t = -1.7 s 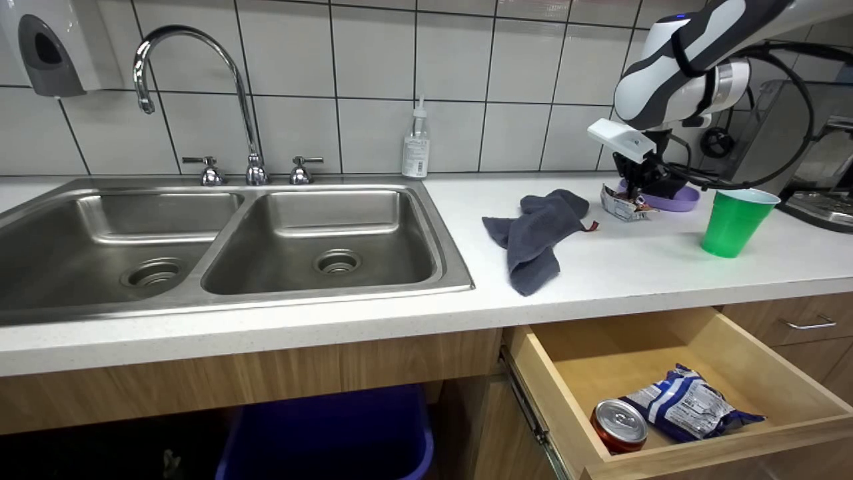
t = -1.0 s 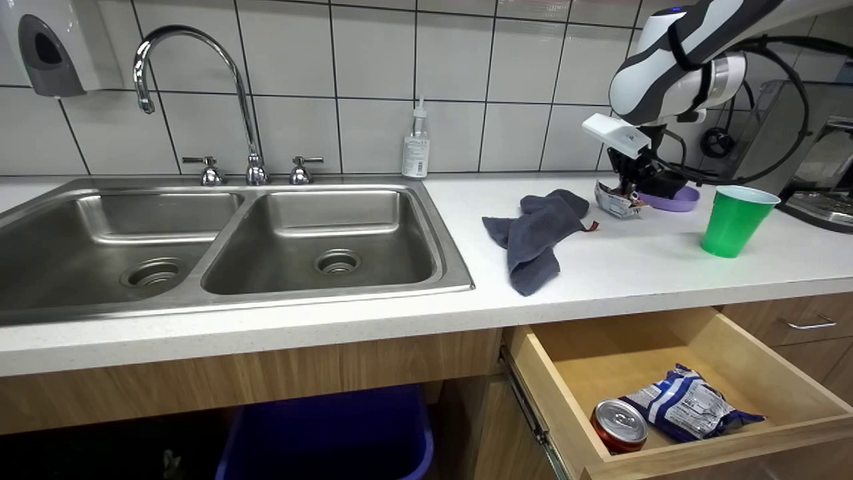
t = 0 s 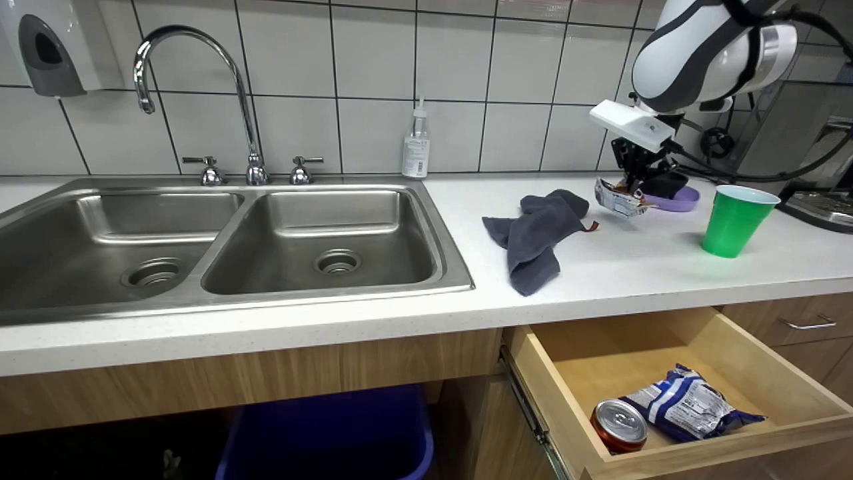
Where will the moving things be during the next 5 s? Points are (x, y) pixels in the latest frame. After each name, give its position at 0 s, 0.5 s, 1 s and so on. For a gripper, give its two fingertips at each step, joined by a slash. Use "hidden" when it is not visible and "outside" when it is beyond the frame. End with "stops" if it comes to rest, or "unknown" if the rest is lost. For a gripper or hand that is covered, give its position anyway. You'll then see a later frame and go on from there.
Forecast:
brown and white snack bag: (621, 199) (642, 208) (661, 217) (688, 233) (719, 257) (741, 288) (752, 316) (757, 335) (752, 357) (734, 391) (732, 395)
gripper: (631, 191)/(630, 190) (652, 198)/(652, 197) (669, 205)/(669, 204) (694, 218)/(694, 218) (725, 242)/(724, 242) (740, 272)/(739, 272) (750, 297)/(750, 297) (755, 316)/(754, 316) (751, 338)/(750, 338) (762, 343)/(740, 339) (778, 332)/(714, 322)

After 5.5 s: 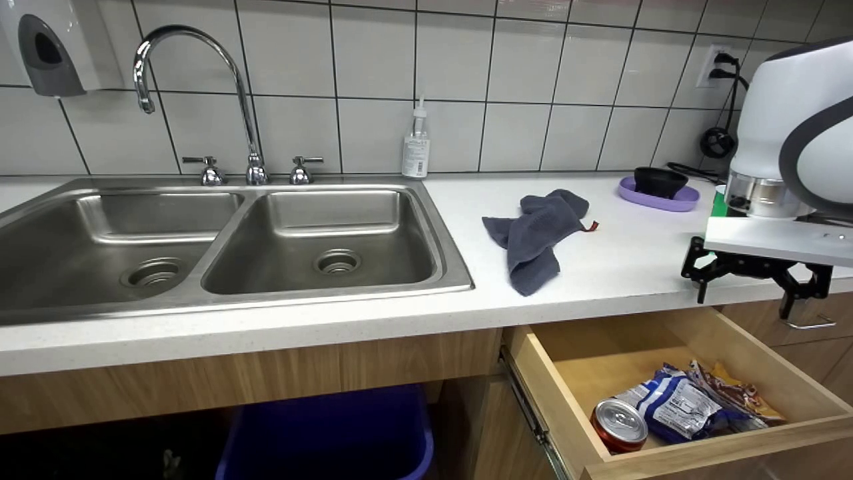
gripper: (779, 314)/(703, 302) (777, 295)/(702, 285) (795, 290)/(719, 285) (839, 298)/(758, 297) outside/(775, 327) outside/(794, 366) outside/(803, 383) outside/(818, 413) outside/(841, 456) outside outside

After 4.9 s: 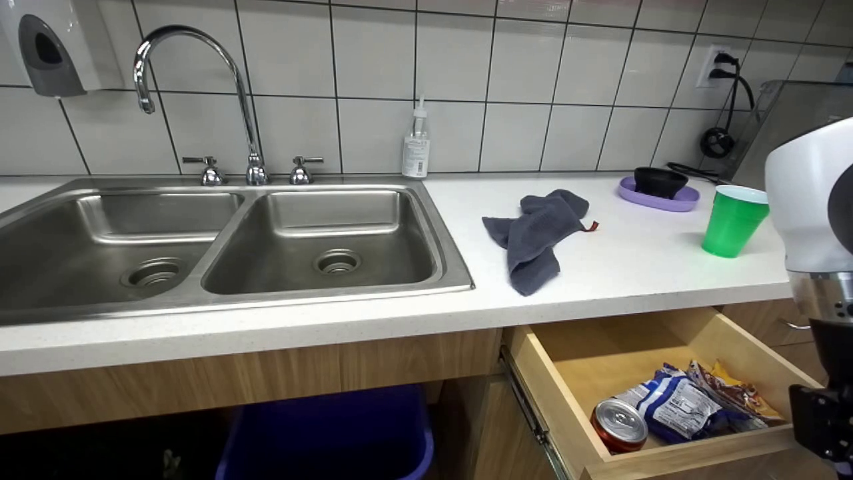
brown and white snack bag: (732, 397) (727, 393) (716, 382) (701, 366) (686, 352) (671, 339) (663, 330) (655, 323) (648, 318) (644, 315) hidden
wooden drawer: (680, 397) (676, 395) (668, 388) (657, 377) (645, 365) (634, 354) (627, 347) (621, 340) (615, 334) (610, 329) (609, 327)
red soda can: (617, 429) (614, 425) (605, 411) (592, 393) (580, 376) (571, 361) (564, 353) (558, 344) (552, 334) (547, 327) (545, 324)
blue and white chip bag: (678, 407) (675, 403) (665, 392) (652, 377) (639, 363) (628, 350) (621, 342) (614, 334) (606, 326) (600, 319) (598, 317)
gripper: outside outside/(810, 473) outside/(788, 456) (846, 426)/(762, 430) (816, 405)/(737, 408) (794, 388)/(719, 392) (781, 378)/(709, 382) (766, 366)/(697, 370) (750, 354)/(684, 359) (736, 344)/(673, 348) (735, 343)/(672, 348)

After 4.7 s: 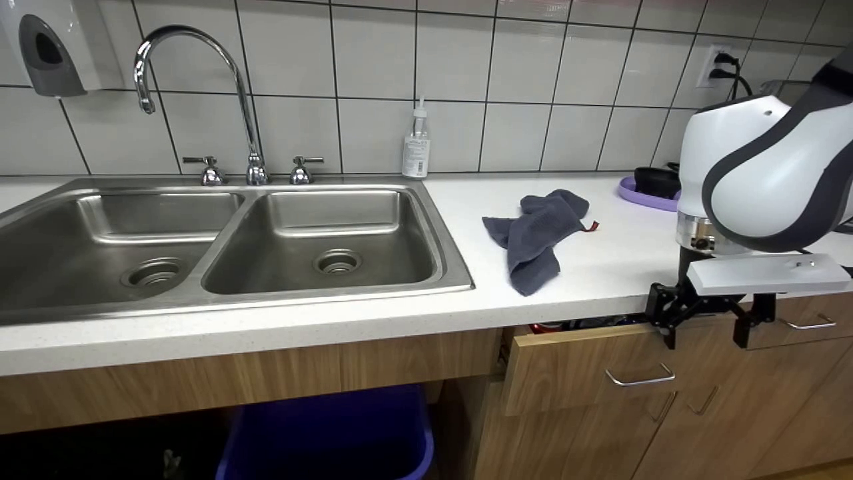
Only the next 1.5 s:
gripper: (735, 344)/(672, 348) (737, 343)/(673, 347) (751, 337)/(684, 341) (760, 323)/(689, 326)

